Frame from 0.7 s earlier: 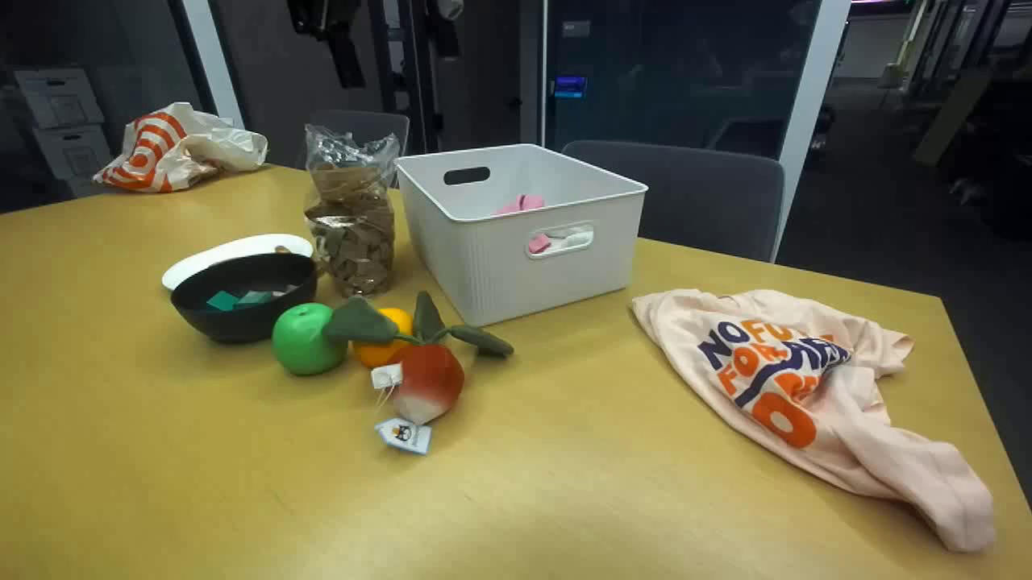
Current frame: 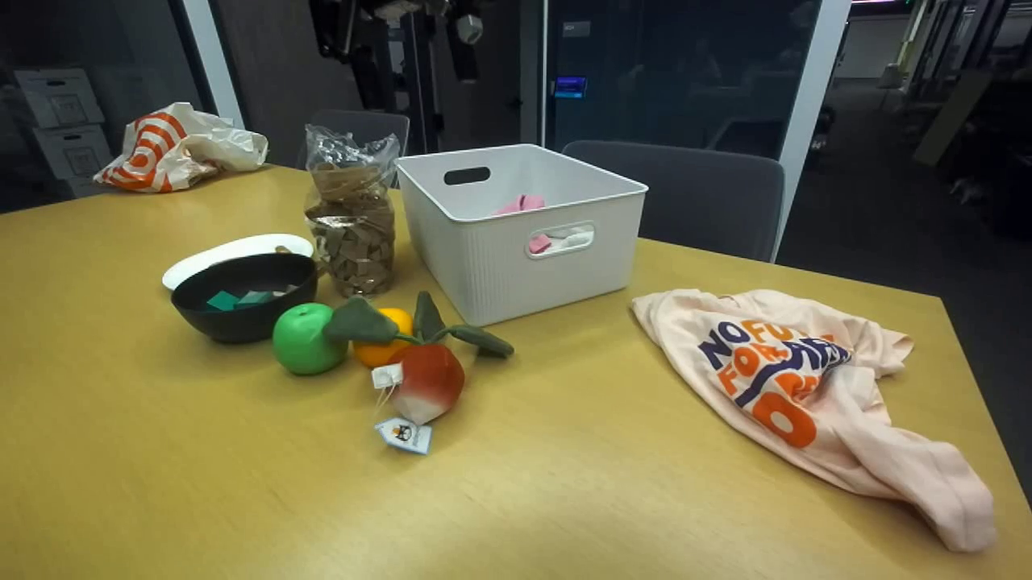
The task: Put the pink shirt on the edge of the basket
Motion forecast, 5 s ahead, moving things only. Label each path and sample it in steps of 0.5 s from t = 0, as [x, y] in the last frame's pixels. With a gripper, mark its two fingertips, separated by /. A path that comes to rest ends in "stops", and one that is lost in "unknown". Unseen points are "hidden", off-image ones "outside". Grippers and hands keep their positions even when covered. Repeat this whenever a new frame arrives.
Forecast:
pink printed shirt: [813, 392] [813, 392] [813, 392] [813, 392] [812, 392] [800, 389] [779, 383] [746, 370] [659, 320] [662, 292] [668, 261]
gripper: [468, 73]/[379, 103] [584, 194]/[499, 206] [669, 303]/[589, 283] [703, 342]/[630, 318] [746, 366]/[673, 344] [732, 378]/[689, 363] [715, 374]/[703, 369] [690, 340]/[679, 336] [652, 240]/[641, 238] [672, 175]/[661, 178] [663, 120]/[653, 128]

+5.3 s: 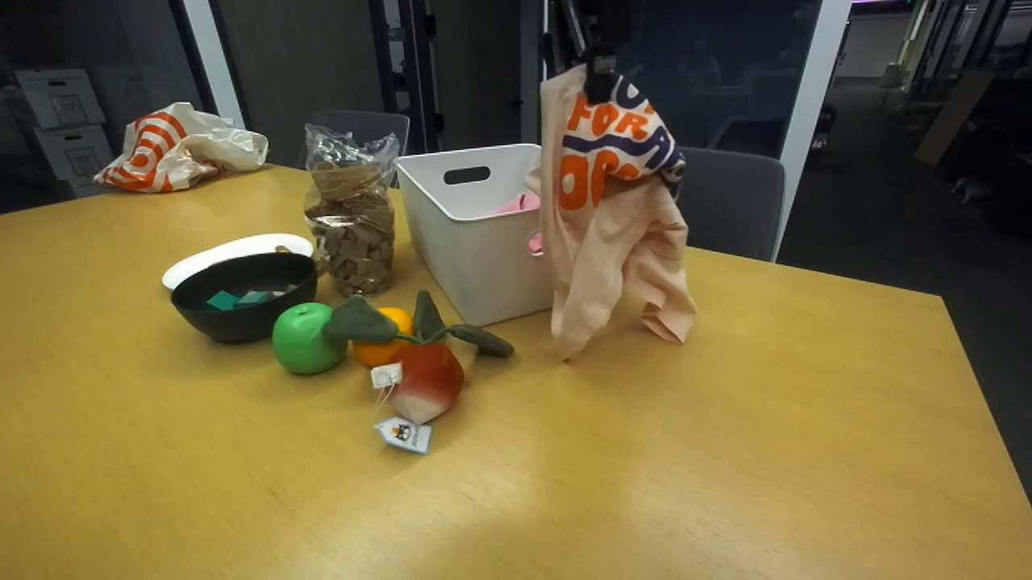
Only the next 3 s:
pink printed shirt: [614, 205] [589, 202] [579, 237] stops
gripper: [609, 103]/[600, 109] [569, 107]/[561, 108] [549, 145]/[528, 142] [565, 148]/[521, 141] [584, 119]/[531, 124] [560, 23]/[494, 47] outside

